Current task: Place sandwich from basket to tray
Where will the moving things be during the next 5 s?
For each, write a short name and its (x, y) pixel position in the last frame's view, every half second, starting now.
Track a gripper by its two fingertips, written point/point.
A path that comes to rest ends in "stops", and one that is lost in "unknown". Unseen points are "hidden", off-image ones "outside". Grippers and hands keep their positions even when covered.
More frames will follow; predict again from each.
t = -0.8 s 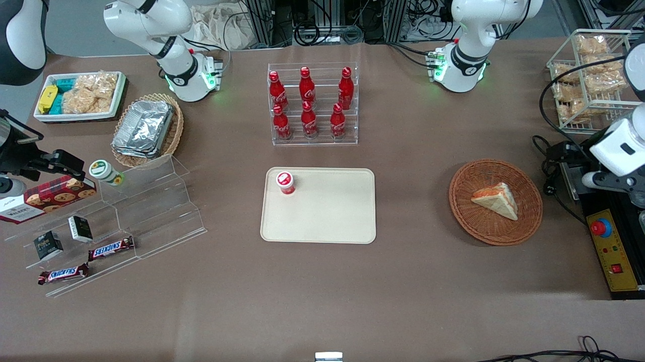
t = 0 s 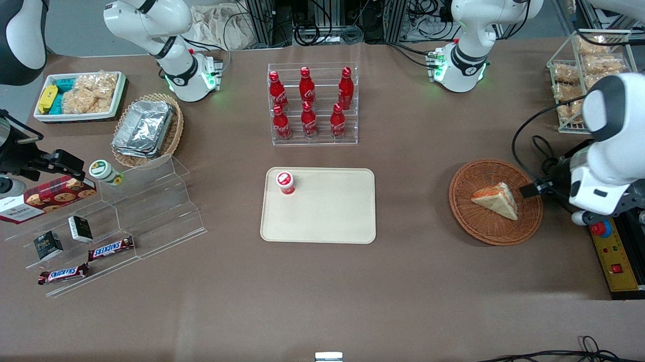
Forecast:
wrapped triangular sandwich: (497, 200) (497, 200) (497, 200) (497, 200) (497, 200) (497, 201) (509, 200) (478, 208) (396, 219) (358, 207) (356, 206)
gripper: (527, 196)/(558, 183) (510, 213)/(524, 189) (500, 216)/(510, 192) (503, 215)/(513, 190) (506, 204)/(517, 179) (503, 211)/(510, 193) (520, 208)/(524, 199) (499, 218)/(505, 213) (396, 227)/(402, 225) (354, 214)/(360, 213) (355, 210)/(360, 209)

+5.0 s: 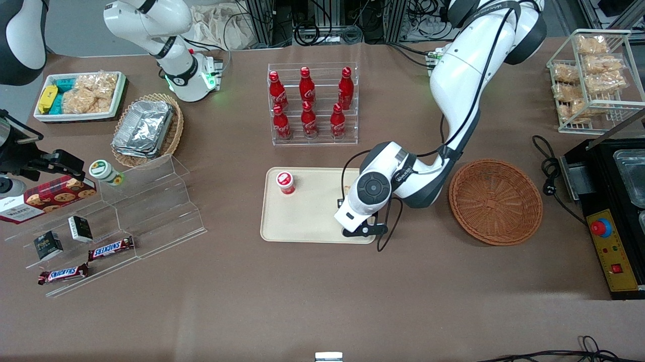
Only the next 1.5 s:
gripper: (355, 210)/(360, 209) (350, 207)/(373, 204) (395, 200)/(429, 193) (448, 174)/(483, 169)

